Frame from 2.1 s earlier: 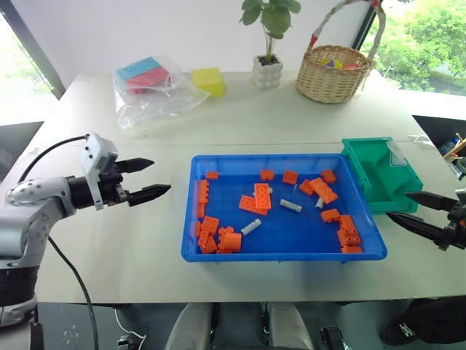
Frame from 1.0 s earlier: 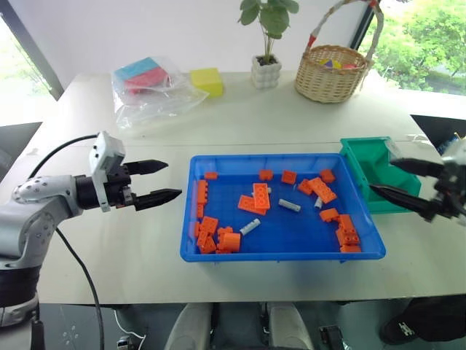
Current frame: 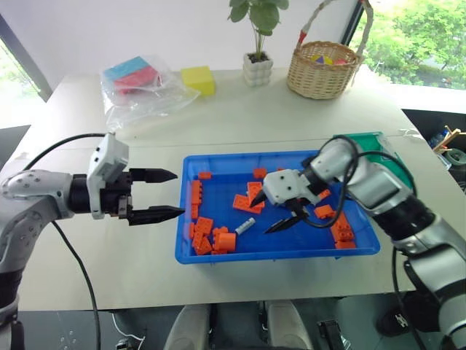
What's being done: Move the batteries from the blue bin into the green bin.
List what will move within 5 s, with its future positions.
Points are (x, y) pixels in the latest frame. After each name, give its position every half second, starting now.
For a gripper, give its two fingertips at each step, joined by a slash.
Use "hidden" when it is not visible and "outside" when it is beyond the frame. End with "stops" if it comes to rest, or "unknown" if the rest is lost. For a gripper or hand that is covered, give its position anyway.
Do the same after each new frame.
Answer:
gray battery: (245, 226) (247, 227) (260, 217) (324, 155) (389, 170) (376, 184) (376, 184) (376, 184) (376, 184) (376, 184) hidden
gray battery: hidden hidden (258, 191) (262, 192) (257, 191) (257, 191) hidden hidden (250, 192) hidden (247, 190)
long orange brick: (256, 195) hidden (259, 195) (264, 197) (258, 195) (258, 195) (258, 194) (258, 194) (239, 186) (215, 179) (222, 182)
left gripper: (178, 176)/(186, 211) (175, 178)/(183, 213) (176, 172)/(185, 206) (188, 173)/(194, 207) (193, 169)/(199, 202) (193, 168)/(199, 200) (191, 167)/(198, 200) (189, 166)/(197, 199) (189, 165)/(197, 198) (187, 166)/(196, 199) (185, 165)/(194, 199)
right gripper: (250, 206)/(264, 233) (238, 215)/(252, 236) (256, 215)/(259, 222) (322, 151)/(319, 161) (382, 155)/(374, 166) (343, 125)/(324, 143) (305, 155)/(293, 166) (268, 184)/(262, 190) (235, 191)/(232, 195) (220, 185)/(217, 189) (244, 188)/(239, 193)

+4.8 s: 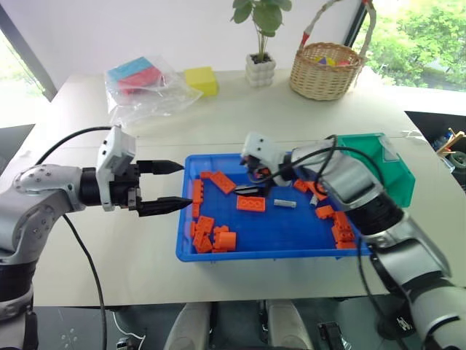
gray battery: (245, 190) (249, 191) (263, 172) (277, 154) (360, 178) (376, 189) hidden hidden (380, 191) stops
gray battery: (285, 203) (284, 203) (285, 203) (286, 203) (287, 204) (286, 204) (285, 203) (287, 197) (347, 168) (376, 162) hidden
left gripper: (184, 168)/(193, 201) (185, 162)/(195, 196) (188, 163)/(197, 197) (191, 164)/(199, 197) (201, 162)/(206, 195) (202, 161)/(208, 195) (205, 164)/(209, 199) (205, 166)/(210, 201) (207, 166)/(211, 201) stops
right gripper: (239, 187)/(234, 192) (253, 189)/(248, 195) (265, 170)/(261, 177) (277, 152)/(275, 159) (369, 165)/(362, 173) (348, 144)/(332, 168) (298, 179)/(290, 205) (291, 190)/(287, 204) (352, 166)/(347, 174) (374, 139)/(357, 152) (337, 145)/(315, 161)

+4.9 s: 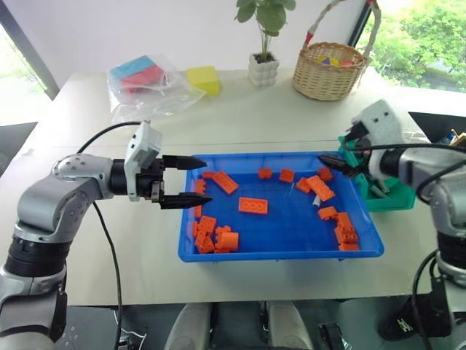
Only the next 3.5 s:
gray battery: (318, 198) (319, 199) (317, 202) (312, 207) (304, 213) (296, 218) (310, 192) (354, 158)
long orange brick: (320, 188) (321, 188) (317, 188) (309, 184) (305, 182) (305, 182) (306, 183) (309, 184)
small orange brick: (304, 185) (305, 185) (303, 186) (297, 189) stops
right gripper: (342, 139)/(317, 157) (317, 171)/(306, 179) (308, 189)/(303, 193) (306, 186)/(301, 189) (303, 195)/(291, 206) (300, 211)/(288, 222) (313, 189)/(307, 196) (354, 154)/(348, 160)

